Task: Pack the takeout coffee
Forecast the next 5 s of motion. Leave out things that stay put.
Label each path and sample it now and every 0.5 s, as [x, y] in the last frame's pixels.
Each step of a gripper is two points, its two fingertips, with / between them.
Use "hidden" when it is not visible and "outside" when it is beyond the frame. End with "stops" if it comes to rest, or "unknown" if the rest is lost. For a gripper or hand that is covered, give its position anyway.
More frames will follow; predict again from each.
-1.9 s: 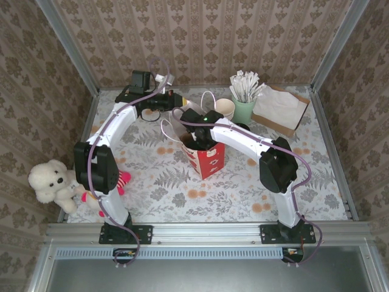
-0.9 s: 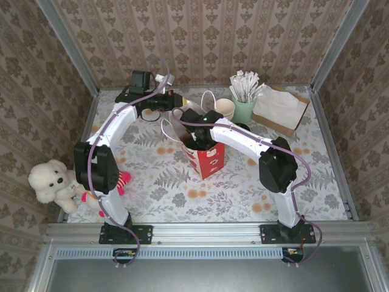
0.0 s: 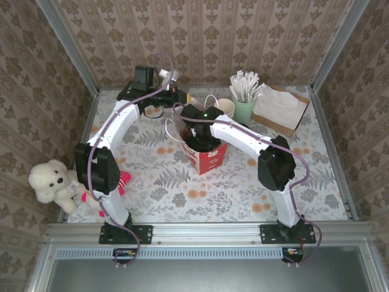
robot's left gripper: [191, 100]/[191, 100] [192, 98]/[192, 98] [192, 97]/[192, 97] [191, 97]/[191, 97] [191, 97]/[191, 97] [191, 97]/[191, 97] [190, 98]/[190, 98] [188, 101]/[188, 101] [187, 100]/[187, 100] [185, 102]/[186, 102] [183, 102]/[183, 102]
robot's right gripper: [193, 153]/[209, 146] [193, 150]/[210, 143] [190, 150]/[210, 141] [189, 150]/[209, 141] [189, 150]/[209, 141] [189, 150]/[209, 141] [189, 148]/[210, 139] [187, 140]/[209, 131] [186, 137]/[207, 128] [182, 119]/[204, 107] [210, 115]/[234, 115]

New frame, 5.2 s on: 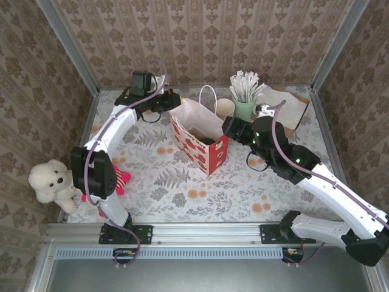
red-patterned paper bag: [199, 135] [199, 135] [199, 135] [199, 135] [200, 134] [195, 133] [188, 130] [195, 131] [200, 132] stops
robot's left gripper: [182, 102]/[182, 102] [182, 101]/[182, 101] [182, 102]/[182, 102] [182, 102]/[182, 102] [183, 102]/[183, 102] [176, 110]/[177, 110] [143, 116]/[158, 107] [126, 132]/[142, 118] [139, 139]/[155, 125] [156, 134]/[171, 121] [145, 132]/[160, 118]
robot's right gripper: [227, 120]/[248, 127] [219, 138]/[236, 143] [218, 135]/[230, 139] [216, 130]/[227, 134] [220, 132]/[221, 132] [219, 122]/[220, 122] [214, 112]/[214, 112] [221, 112]/[221, 112] [226, 112]/[226, 112] [226, 109]/[236, 110] [238, 87]/[260, 92]

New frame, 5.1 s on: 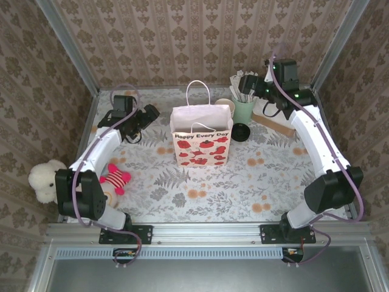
paper-wrapped straw: [246, 90] [246, 90] [246, 90] [246, 90] [240, 92] [250, 83] [259, 74] [236, 83] [196, 115] [191, 122] [191, 127]
robot's left gripper: [141, 129]/[155, 115] [134, 128]/[149, 114] [134, 128]/[148, 114] [134, 128]/[148, 114] [134, 130]/[148, 115] [135, 128]/[149, 114] [139, 111]/[152, 100] [149, 94]/[161, 90] [164, 99]/[174, 92] [164, 102]/[174, 94] [163, 102]/[174, 94]
robot's right gripper: [243, 83]/[265, 88] [250, 80]/[265, 81] [241, 88]/[252, 87] [228, 84]/[238, 81] [229, 83]/[232, 81] [237, 72]/[237, 71] [267, 53]/[267, 53] [252, 69]/[252, 69] [213, 95]/[213, 95] [204, 104]/[204, 104] [204, 108]/[206, 109]

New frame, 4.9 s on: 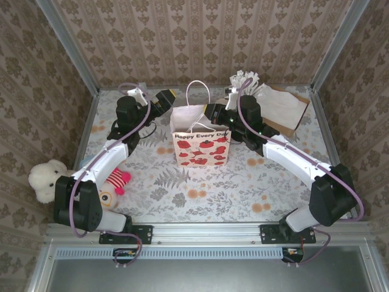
white paper napkin: [280, 106] [280, 106] [280, 106] [280, 106] [280, 106] [280, 106] [280, 107] [281, 107] [284, 106] [285, 96] [267, 85]
robot's left gripper: [163, 102]/[174, 94] [163, 105]/[173, 96] [160, 106]/[172, 97] [150, 107]/[164, 98] [148, 109]/[163, 100] [147, 109]/[161, 100] [147, 112]/[161, 102] [147, 113]/[161, 103] [145, 111]/[159, 102] [147, 99]/[162, 94] [177, 81]/[192, 95]
robot's right gripper: [204, 108]/[205, 108] [207, 110]/[215, 111] [261, 91]/[281, 99] [257, 120]/[274, 113] [255, 127]/[265, 114] [253, 116]/[259, 107] [255, 112]/[255, 112] [258, 107]/[258, 107] [275, 104]/[275, 104] [291, 83]/[291, 83] [282, 68]/[282, 68]

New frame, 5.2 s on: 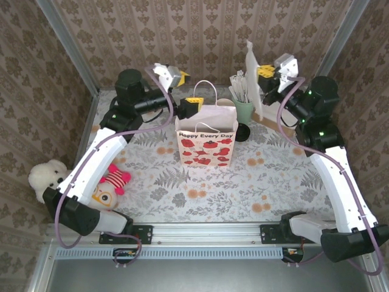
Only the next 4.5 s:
white paper napkin: [254, 80] [219, 104] [213, 107] [209, 103] [207, 104] [205, 108] [200, 113] [194, 116] [194, 119] [195, 124]
robot's left gripper: [190, 79]/[202, 99] [204, 78]/[210, 104] [213, 93]/[213, 104] [211, 94]/[211, 96] [211, 95]/[211, 97] [198, 96]/[202, 109] [161, 86]/[181, 99] [138, 104]/[159, 98] [142, 111]/[162, 103] [146, 112]/[165, 105]
robot's right gripper: [259, 69]/[259, 69] [222, 78]/[222, 78] [209, 80]/[209, 80] [216, 95]/[227, 72] [208, 92]/[210, 84] [207, 93]/[207, 93] [201, 97]/[201, 97] [191, 105]/[191, 104] [188, 108]/[188, 108] [191, 112]/[191, 112]

